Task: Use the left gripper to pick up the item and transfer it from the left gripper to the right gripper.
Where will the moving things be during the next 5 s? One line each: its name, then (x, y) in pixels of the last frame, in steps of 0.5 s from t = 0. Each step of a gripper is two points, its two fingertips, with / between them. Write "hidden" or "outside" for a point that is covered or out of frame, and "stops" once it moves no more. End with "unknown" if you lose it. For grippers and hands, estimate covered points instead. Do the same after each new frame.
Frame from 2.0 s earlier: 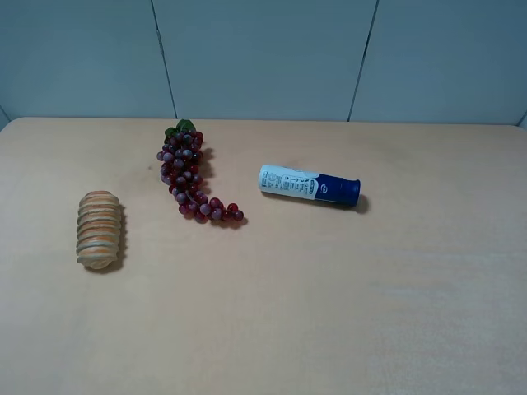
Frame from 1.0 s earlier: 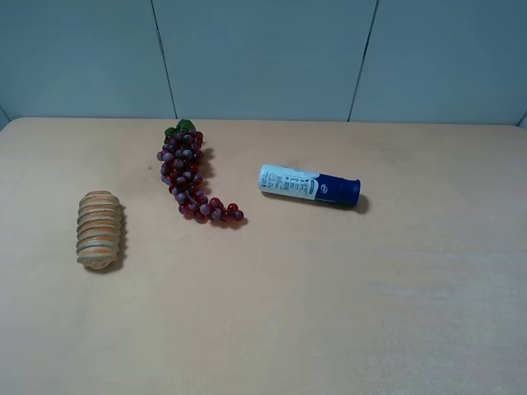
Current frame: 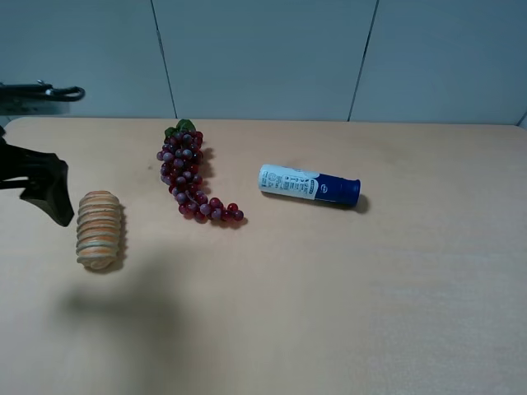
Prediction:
ridged bread loaf: (99, 230) (99, 230) (99, 230) (99, 230) (90, 218) (65, 175) (78, 169) (125, 147) (210, 153) (288, 160) (311, 161)
left gripper: (66, 225)/(0, 222) (118, 258)/(46, 256) (128, 258)/(68, 256) (120, 253)/(78, 251) (105, 241)/(75, 237) (77, 203)/(52, 195) (79, 202)/(61, 191) (116, 182)/(99, 169) (190, 184)/(181, 167) (262, 190)/(257, 171) (286, 192)/(279, 172)
right gripper: outside outside outside outside outside outside outside outside (431, 140)/(438, 143) (376, 152)/(389, 152) (352, 136)/(365, 140)

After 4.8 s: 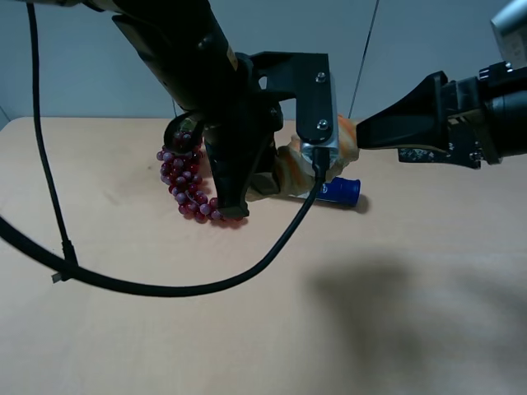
ridged bread loaf: (302, 160) (321, 163) (331, 165) (331, 169) (330, 173) (330, 174) (331, 173) (332, 173) (332, 173) (333, 174) (352, 199)
left gripper: (277, 192)/(271, 172) (296, 193)/(289, 173) (307, 200)/(297, 172) (312, 207)/(301, 167) (268, 180)/(251, 146) (129, 185)/(92, 123) outside outside outside outside outside
right gripper: (357, 137)/(371, 140) (345, 136)/(360, 139) (340, 138)/(354, 141) (342, 142)/(354, 144) (343, 144)/(354, 146) (343, 145)/(354, 146) (345, 144)/(355, 146) (345, 144)/(356, 146) (345, 144)/(356, 146) (346, 145)/(356, 146) (361, 170)/(374, 170)

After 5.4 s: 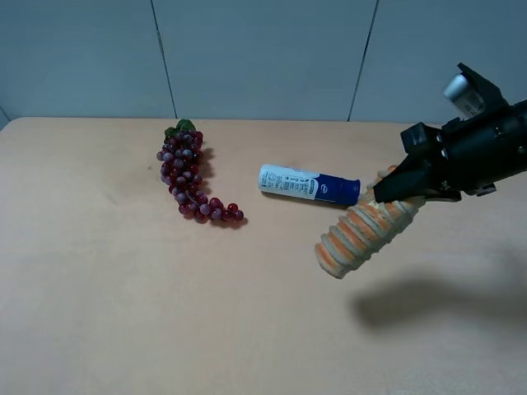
ridged bread loaf: (371, 225) (407, 232) (430, 222) (426, 229) (398, 220) (385, 216) (388, 218) stops
right gripper: (375, 195)/(392, 193) (403, 204)/(425, 197) (428, 198)/(451, 196) (409, 202)/(454, 214) (420, 163)/(475, 178) (457, 83)/(512, 98) outside outside outside outside outside

